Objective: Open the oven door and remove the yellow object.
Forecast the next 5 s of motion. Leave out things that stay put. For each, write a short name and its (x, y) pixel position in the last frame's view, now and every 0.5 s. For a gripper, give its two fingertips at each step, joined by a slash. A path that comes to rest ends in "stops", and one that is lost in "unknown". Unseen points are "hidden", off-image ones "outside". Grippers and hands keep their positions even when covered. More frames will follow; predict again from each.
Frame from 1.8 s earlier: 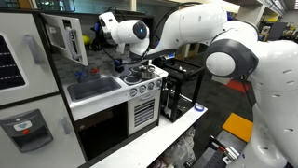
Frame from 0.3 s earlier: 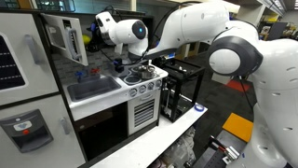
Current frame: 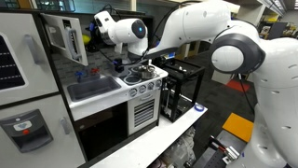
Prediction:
yellow lemon-shaped toy: (85, 40) (85, 40) (85, 40) (84, 40) (81, 39) hidden hidden (68, 39) (65, 39) stops
gripper: (86, 30)/(84, 47) (88, 29)/(87, 45) (90, 25)/(90, 41) (86, 24)/(86, 41) (84, 24)/(84, 41) (81, 30)/(82, 40) (81, 35)/(81, 35) (75, 27)/(74, 34) (81, 23)/(73, 35) (84, 22)/(73, 32) (84, 27)/(71, 34)

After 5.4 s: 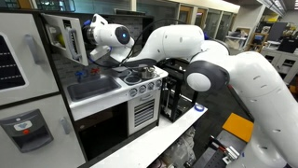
gripper: (81, 33)/(68, 39) (80, 37)/(66, 44) (76, 38)/(63, 46) (73, 36)/(61, 45) (72, 35)/(60, 45) (77, 26)/(64, 36) (76, 28)/(64, 37) (73, 30)/(64, 37) (68, 29)/(64, 32) (69, 30)/(62, 34) (76, 30)/(64, 39)

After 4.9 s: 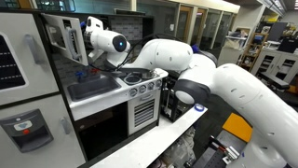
gripper: (75, 29)/(63, 38) (79, 30)/(67, 39) (79, 29)/(67, 39) (83, 28)/(69, 34) (83, 30)/(68, 35) (82, 34)/(67, 39) (84, 35)/(69, 40) (82, 36)/(70, 41) (80, 37)/(70, 41) (79, 37)/(68, 41) (73, 37)/(62, 42)

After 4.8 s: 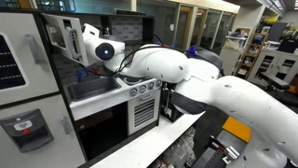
gripper: (75, 37)/(64, 42) (72, 36)/(62, 42) (73, 36)/(64, 43) (75, 36)/(65, 43) (77, 37)/(69, 45) (80, 33)/(72, 42) (78, 30)/(71, 40) (79, 33)/(72, 42) (79, 35)/(71, 45) (80, 34)/(72, 44) (79, 31)/(71, 41)

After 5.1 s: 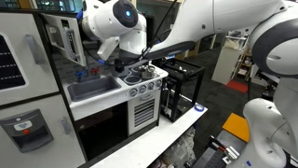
yellow lemon-shaped toy: hidden (79, 34) (93, 33) (106, 34) (119, 35) (130, 34) (142, 33) (145, 34) (147, 35) (149, 36) (155, 35)
gripper: (79, 32)/(71, 41) (83, 31)/(74, 41) (95, 30)/(87, 40) (106, 31)/(97, 41) (123, 34)/(113, 43) (137, 34)/(128, 40) (144, 33)/(135, 38) (150, 35)/(140, 39) (150, 35)/(140, 40) (150, 35)/(140, 40) (158, 36)/(148, 39)

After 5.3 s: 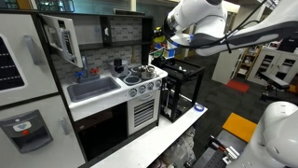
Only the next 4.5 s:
yellow lemon-shaped toy: (159, 35) (152, 33) (146, 32) (144, 31) (142, 32) (141, 32) (139, 34) (138, 35) (138, 35) (137, 37)
gripper: (161, 36)/(152, 38) (155, 35)/(146, 36) (149, 32)/(140, 33) (147, 32)/(138, 33) (146, 32)/(138, 33) (143, 33)/(135, 34) (142, 35)/(134, 36) (140, 35)/(132, 36) stops

